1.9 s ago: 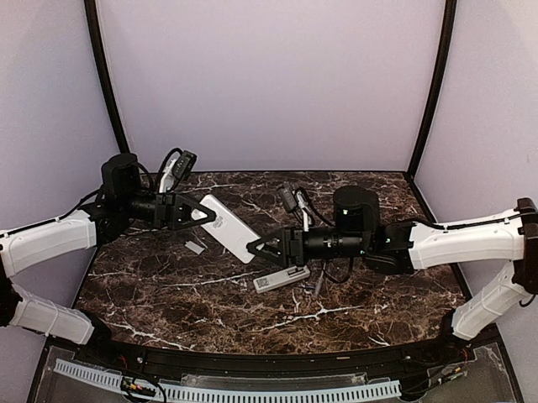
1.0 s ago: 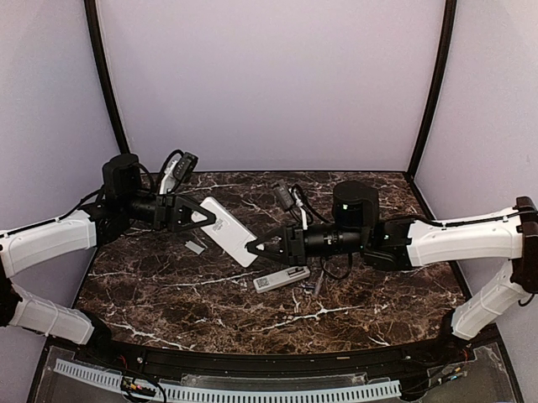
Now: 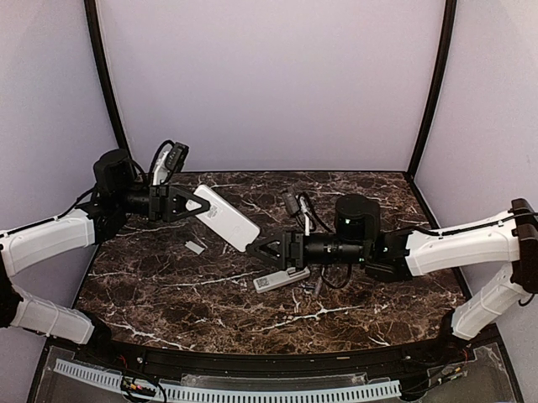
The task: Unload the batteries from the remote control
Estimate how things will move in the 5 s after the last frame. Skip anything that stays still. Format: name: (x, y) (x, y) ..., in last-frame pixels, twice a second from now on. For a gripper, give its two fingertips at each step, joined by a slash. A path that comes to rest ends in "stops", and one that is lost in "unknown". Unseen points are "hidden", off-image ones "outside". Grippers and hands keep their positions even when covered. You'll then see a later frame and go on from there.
robot's right gripper: (248, 250)/(260, 247) (238, 231)/(247, 228) (238, 237)/(244, 235) (238, 239)/(240, 238) (242, 240)/(244, 239) (246, 239)/(250, 238) (249, 240)/(252, 239) (250, 241)/(253, 240) stops

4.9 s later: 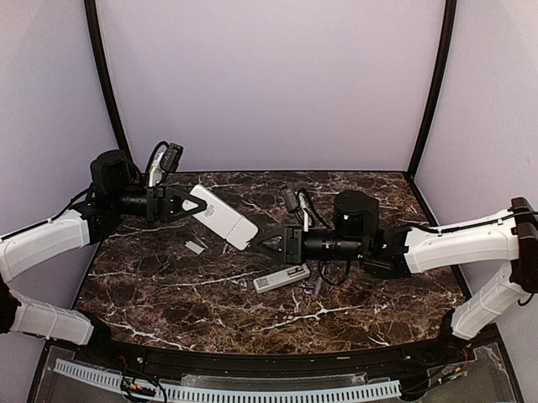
white remote control: (219, 217) (219, 216) (219, 216) (218, 214) (218, 212) (219, 210) (178, 187) (139, 165) (136, 168) (161, 180) (205, 214)
white battery cover: (242, 233) (241, 233) (241, 233) (240, 230) (245, 230) (250, 230) (241, 239) (230, 254) (206, 294) (203, 299) (203, 299)
robot's left gripper: (207, 205)/(205, 206) (207, 205)/(205, 206) (206, 205)/(205, 205) (206, 203)/(204, 204) (206, 201)/(205, 202) (205, 198)/(204, 199) (176, 184)/(178, 183) (127, 164)/(131, 162) (125, 166)/(129, 165) (145, 173)/(148, 172) (201, 206)/(202, 207)
robot's right gripper: (252, 243)/(256, 242) (248, 241)/(252, 240) (247, 239)/(249, 238) (247, 238)/(248, 237) (248, 236)/(249, 236) (250, 230)/(250, 230) (249, 236)/(249, 236) (231, 250)/(231, 250) (214, 259)/(215, 259) (222, 245)/(237, 243) (279, 229)/(299, 226)

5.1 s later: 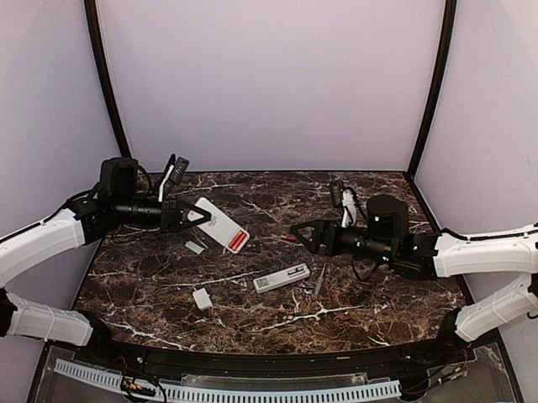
white remote control: (219, 225) (227, 272) (234, 285) (235, 289) stops
robot's left gripper: (208, 216)/(209, 217) (220, 261)/(222, 260) (228, 276)/(230, 275) (225, 275)/(231, 274) (214, 261)/(228, 263) (179, 191)/(204, 193) (144, 172)/(167, 166) (138, 166)/(161, 160) stops
robot's right gripper: (292, 229)/(312, 227) (308, 240)/(328, 237) (309, 240)/(328, 238) (312, 241)/(331, 240) (314, 242)/(332, 241) (332, 246)/(353, 250) (322, 272)/(345, 279) (312, 273)/(329, 277) (314, 277)/(326, 279) (314, 281)/(324, 282) (318, 281)/(322, 281)

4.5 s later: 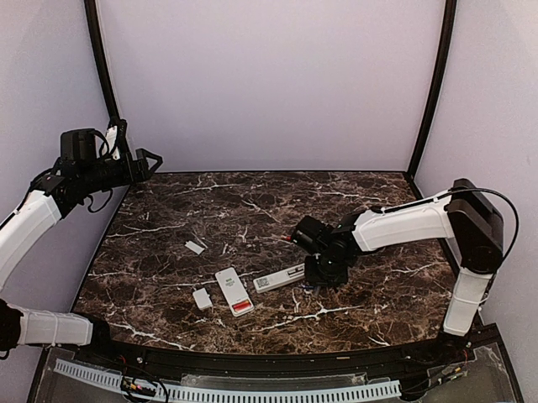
clear-handled screwdriver: (319, 280) (318, 273) (316, 266) (305, 259) (278, 252) (250, 244) (243, 241) (242, 241) (239, 240) (232, 215) (228, 205)
robot's left gripper: (139, 166)/(161, 160) (139, 166)/(161, 160) (151, 167)/(169, 163) (200, 182)/(205, 185) (225, 197)/(219, 203) (229, 207)/(223, 212) (226, 207)/(223, 209) (224, 208)/(224, 208) (225, 206)/(225, 206) (217, 188)/(217, 188) (210, 180)/(210, 180)
robot's right gripper: (314, 281)/(324, 282) (318, 281)/(322, 281) (326, 280)/(329, 280) (294, 237)/(297, 237) (255, 234)/(256, 234) (243, 243)/(244, 243) (241, 239)/(241, 239) (241, 239)/(241, 239) (246, 237)/(248, 237) (253, 225)/(263, 225) (239, 221)/(253, 223)

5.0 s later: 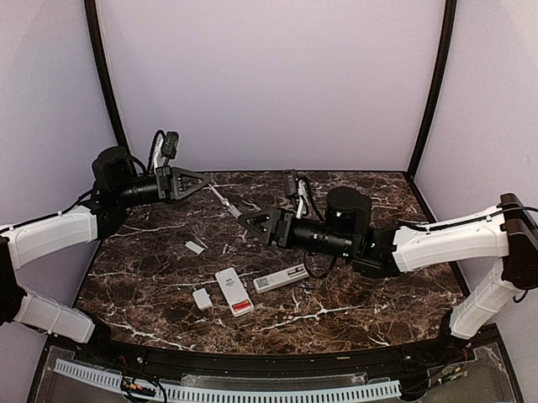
clear-handled screwdriver: (228, 205) (226, 203) (225, 200) (223, 199) (222, 199) (221, 198) (219, 197) (240, 216) (266, 241) (288, 266) (277, 287)
robot's left gripper: (209, 180)/(209, 180) (207, 176)/(207, 176) (206, 175)/(206, 175) (205, 174)/(205, 174) (204, 175)/(204, 175) (202, 174)/(201, 174) (200, 172)/(200, 172) (202, 177)/(199, 176) (210, 191)/(218, 189) (214, 254)/(227, 248) (212, 274)/(225, 269)
robot's right gripper: (239, 220)/(253, 223) (238, 221)/(248, 223) (236, 213)/(241, 214) (230, 212)/(237, 213) (227, 207)/(233, 208) (226, 207)/(231, 208) (225, 206)/(227, 206) (243, 195)/(246, 196) (285, 218)/(289, 219) (289, 272)/(293, 272) (276, 293)/(279, 293)

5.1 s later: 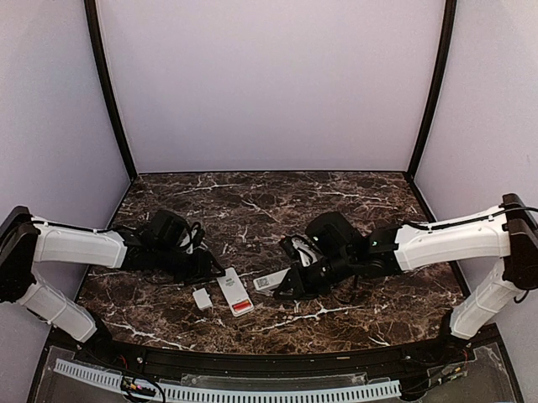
clear-handled screwdriver: (274, 293) (273, 297) (272, 301) (269, 304) (267, 305) (265, 306) (264, 308) (263, 309) (263, 311) (259, 307) (254, 301)
robot's left gripper: (212, 278)/(224, 273) (219, 284)/(231, 279) (222, 280)/(235, 278) (223, 286)/(231, 285) (224, 288)/(231, 287) (225, 290)/(231, 289) (226, 290)/(230, 289) stops
robot's right gripper: (275, 297)/(279, 297) (275, 299)/(279, 299) (276, 303)/(280, 303) (271, 304)/(275, 304) (271, 306)/(275, 306) (268, 308)/(273, 308) (267, 309)/(271, 309) (266, 310)/(270, 310) (265, 312)/(269, 313) (263, 313)/(267, 314) (260, 306)/(264, 307)

